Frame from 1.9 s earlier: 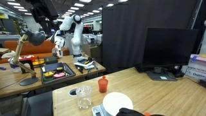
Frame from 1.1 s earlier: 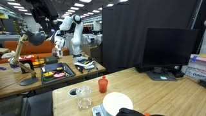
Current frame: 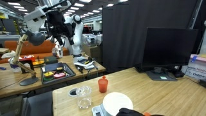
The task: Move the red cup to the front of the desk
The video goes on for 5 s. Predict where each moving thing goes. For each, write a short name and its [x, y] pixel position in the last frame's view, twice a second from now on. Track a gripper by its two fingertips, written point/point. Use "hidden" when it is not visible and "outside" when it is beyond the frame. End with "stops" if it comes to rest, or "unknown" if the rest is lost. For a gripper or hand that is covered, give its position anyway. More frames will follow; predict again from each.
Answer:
gripper: [73, 44]/[62, 44] [78, 47]/[69, 47] [83, 51]/[74, 50] [97, 64]/[90, 61] [99, 65]/[91, 62] [103, 68]/[96, 65] [107, 77]/[100, 73] [111, 81]/[104, 77] [109, 86]/[103, 81] [108, 89]/[104, 85] [107, 90]/[106, 89]

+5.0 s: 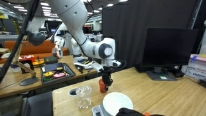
red plastic cup: [104, 86] [105, 84] [104, 80] [97, 77] [88, 77] [80, 80] [73, 82] [70, 86] [66, 90] [64, 95] [66, 95]
gripper: [107, 90]/[106, 89] [108, 86]/[107, 86] [108, 84]/[107, 84] [101, 78]/[100, 78] [89, 78]/[88, 77] [81, 83]/[81, 83] [77, 84]/[77, 83] [73, 82]/[73, 82] [70, 90]/[70, 89] [66, 99]/[66, 98] [69, 99]/[69, 97]

